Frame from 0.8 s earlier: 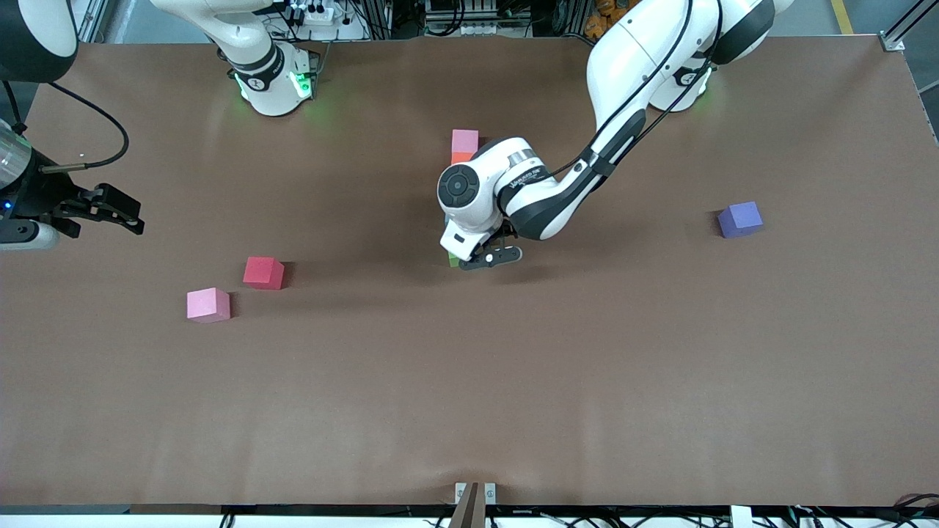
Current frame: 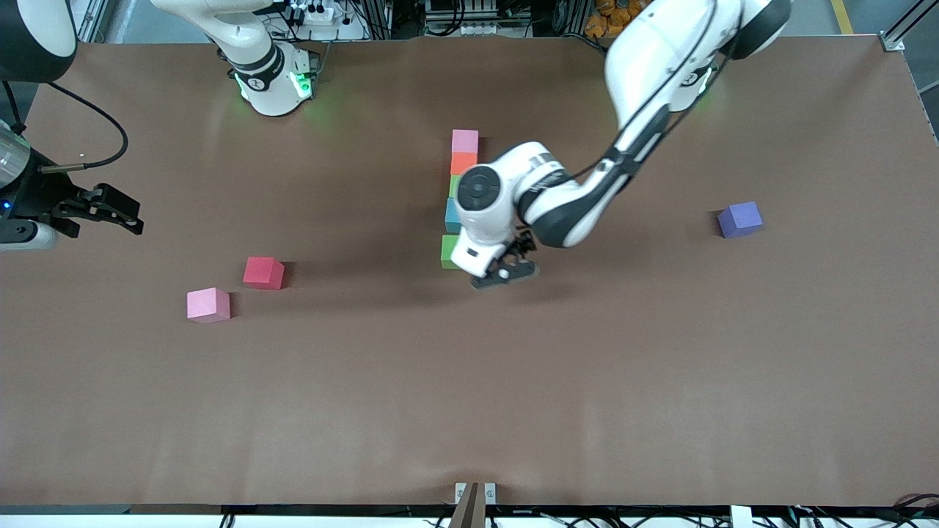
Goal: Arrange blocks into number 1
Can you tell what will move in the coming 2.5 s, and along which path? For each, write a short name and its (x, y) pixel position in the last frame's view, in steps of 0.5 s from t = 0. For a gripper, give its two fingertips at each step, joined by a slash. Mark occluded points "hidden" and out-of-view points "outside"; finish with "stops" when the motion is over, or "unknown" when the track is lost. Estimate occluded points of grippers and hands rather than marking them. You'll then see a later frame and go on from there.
robot's left gripper: (483, 268)/(521, 257) (569, 307)/(612, 287) (624, 277)/(675, 260) (729, 240)/(789, 232) (786, 200)/(854, 200) (799, 178)/(864, 181)

